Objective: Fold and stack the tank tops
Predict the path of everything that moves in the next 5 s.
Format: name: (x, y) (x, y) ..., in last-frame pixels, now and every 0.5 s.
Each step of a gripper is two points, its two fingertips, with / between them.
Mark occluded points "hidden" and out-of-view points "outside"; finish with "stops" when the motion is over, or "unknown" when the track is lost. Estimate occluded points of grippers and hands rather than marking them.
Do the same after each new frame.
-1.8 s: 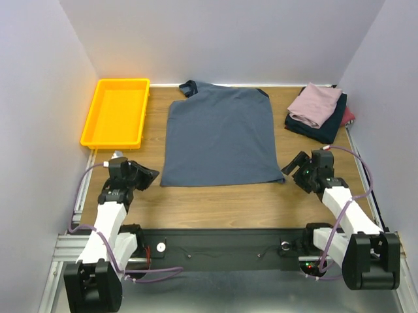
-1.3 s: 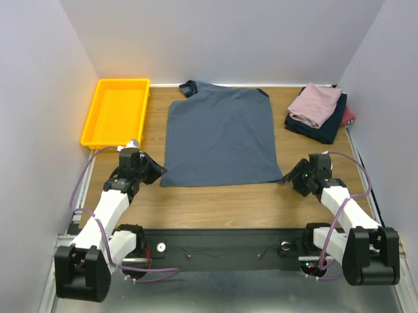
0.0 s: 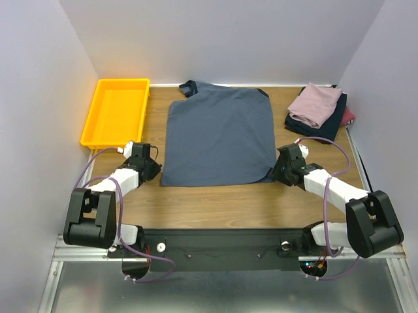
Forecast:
blue-gray tank top: (220, 138) (221, 138) (220, 138) (219, 138) (216, 139) (213, 140) (211, 141) (213, 142) (215, 142) (215, 143) (220, 148)
robot's left gripper: (158, 170)/(158, 170) (161, 168)/(163, 166) (170, 164)/(172, 162) (170, 166)/(171, 165) (163, 171)/(163, 171) (152, 175)/(152, 175) (152, 175)/(152, 175) (153, 178)/(153, 178) (163, 184)/(163, 184) (161, 169)/(161, 169) (173, 183)/(173, 183)
robot's right gripper: (272, 174)/(280, 178) (284, 171)/(284, 171) (271, 176)/(275, 177) (262, 176)/(266, 177) (269, 156)/(286, 161) (267, 141)/(281, 147) (264, 131)/(271, 134) (283, 122)/(283, 122) (276, 125)/(285, 128) (232, 168)/(242, 168) (248, 178)/(262, 183)

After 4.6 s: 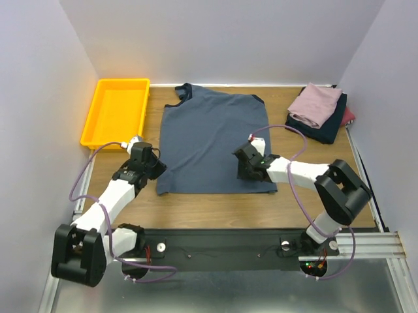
blue-gray tank top: (216, 143) (221, 149) (228, 156) (233, 161) (233, 161) (233, 161) (233, 161) (236, 160) (239, 164) stops
robot's left gripper: (165, 167)/(166, 167) (178, 187)/(178, 187) (191, 205)/(191, 205) (178, 166)/(182, 163) (171, 110)/(174, 109) (175, 108)/(178, 107) (176, 111)/(179, 109) (173, 120)/(176, 119) (178, 114)/(182, 111) (174, 132)/(181, 126) (177, 127)/(181, 121)
robot's right gripper: (241, 174)/(254, 175) (251, 180)/(267, 188) (263, 197)/(281, 208) (246, 184)/(264, 191) (182, 190)/(201, 188) (168, 206)/(183, 202) (168, 209)/(173, 208) (203, 223)/(203, 223) (220, 235)/(220, 235) (223, 236)/(223, 236) (225, 236)/(225, 236)

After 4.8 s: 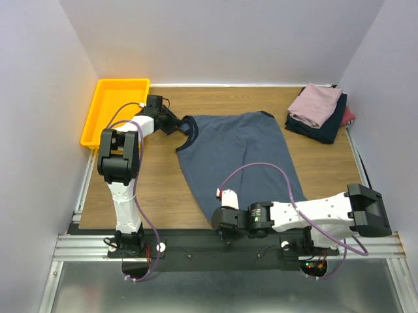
robot's left gripper: (177, 129)/(182, 123) (178, 125)/(179, 123) (178, 113)/(178, 113) (178, 119)/(182, 111) (188, 123)/(191, 113) (184, 124)/(187, 115) (186, 124)/(189, 116) (189, 114)/(189, 114) (190, 88)/(190, 88) (167, 88)/(174, 83) (168, 122)/(173, 117)
robot's right gripper: (225, 236)/(225, 236) (225, 236)/(225, 236) (228, 236)/(228, 236) (229, 236)/(229, 236) (230, 236)/(230, 236) (231, 237)/(231, 237) (231, 237)/(231, 237) (234, 237)/(234, 237) (228, 237)/(228, 237) (212, 238)/(212, 238) (209, 237)/(209, 237)

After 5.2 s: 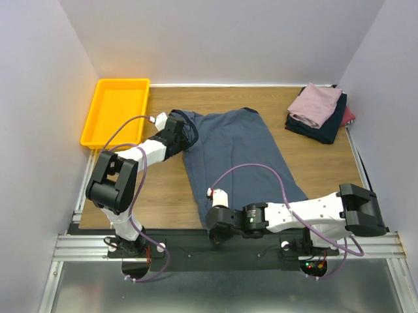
blue-gray tank top: (240, 166) (240, 166) (239, 166) (239, 166) (229, 169) (217, 173) (210, 173) (206, 173) (209, 173) (216, 173) (217, 173)
robot's left gripper: (179, 147)/(186, 141) (180, 146)/(187, 141) (184, 147)/(192, 143) (185, 149)/(186, 148) (166, 136)/(167, 135) (150, 153)/(151, 152) (140, 147)/(140, 146) (136, 145)/(137, 144) (147, 128)/(148, 127) (174, 120)/(175, 119) (183, 121)/(186, 117)
robot's right gripper: (211, 236)/(211, 236) (211, 236)/(211, 236) (211, 236)/(211, 236) (211, 237)/(211, 237) (209, 238)/(209, 238) (184, 241)/(184, 241) (185, 250)/(185, 250) (178, 253)/(178, 253) (185, 235)/(185, 234) (210, 227)/(210, 226) (216, 219)/(228, 217)

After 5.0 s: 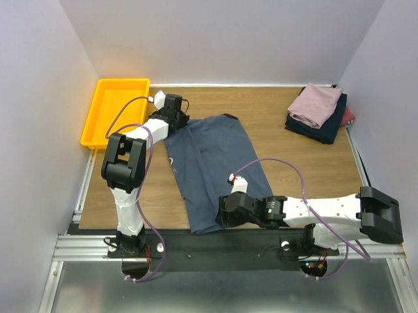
blue-gray tank top: (217, 173) (217, 173) (217, 172) (216, 168) (215, 164) stops
robot's left gripper: (183, 121)/(186, 117) (171, 113)/(174, 110) (156, 135)/(159, 131) (161, 134)/(164, 131) (166, 120)/(167, 119) (158, 97)/(165, 91) (163, 84)/(168, 80) (176, 153)/(177, 152) (180, 184)/(185, 181) (188, 193)/(189, 192) (193, 190)/(194, 190)
robot's right gripper: (216, 219)/(228, 217) (214, 207)/(227, 205) (192, 230)/(202, 222) (208, 232)/(210, 231) (209, 234)/(210, 233) (176, 230)/(183, 226) (194, 176)/(209, 172) (214, 199)/(227, 196) (212, 205)/(222, 203) (215, 207)/(216, 207) (216, 214)/(217, 213)

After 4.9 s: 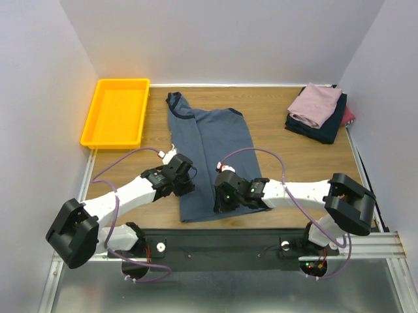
blue-gray tank top: (216, 162) (216, 164) (212, 163) (201, 158) stops
robot's left gripper: (193, 188)/(193, 188) (188, 204)/(188, 204) (177, 198)/(177, 198) (156, 172)/(156, 172) (216, 188)/(224, 189) (225, 200)/(229, 200) (218, 209)/(218, 209) (216, 211)/(216, 211) (234, 197)/(240, 199) (232, 213)/(239, 216) (233, 213)/(240, 217)
robot's right gripper: (214, 212)/(215, 212) (216, 215)/(222, 213) (224, 158)/(240, 160) (243, 125)/(257, 131) (249, 127)/(263, 132) (239, 136)/(251, 140) (245, 135)/(246, 136) (252, 133)/(253, 134) (250, 132)/(254, 133) (248, 134)/(254, 136) (246, 137)/(254, 139)

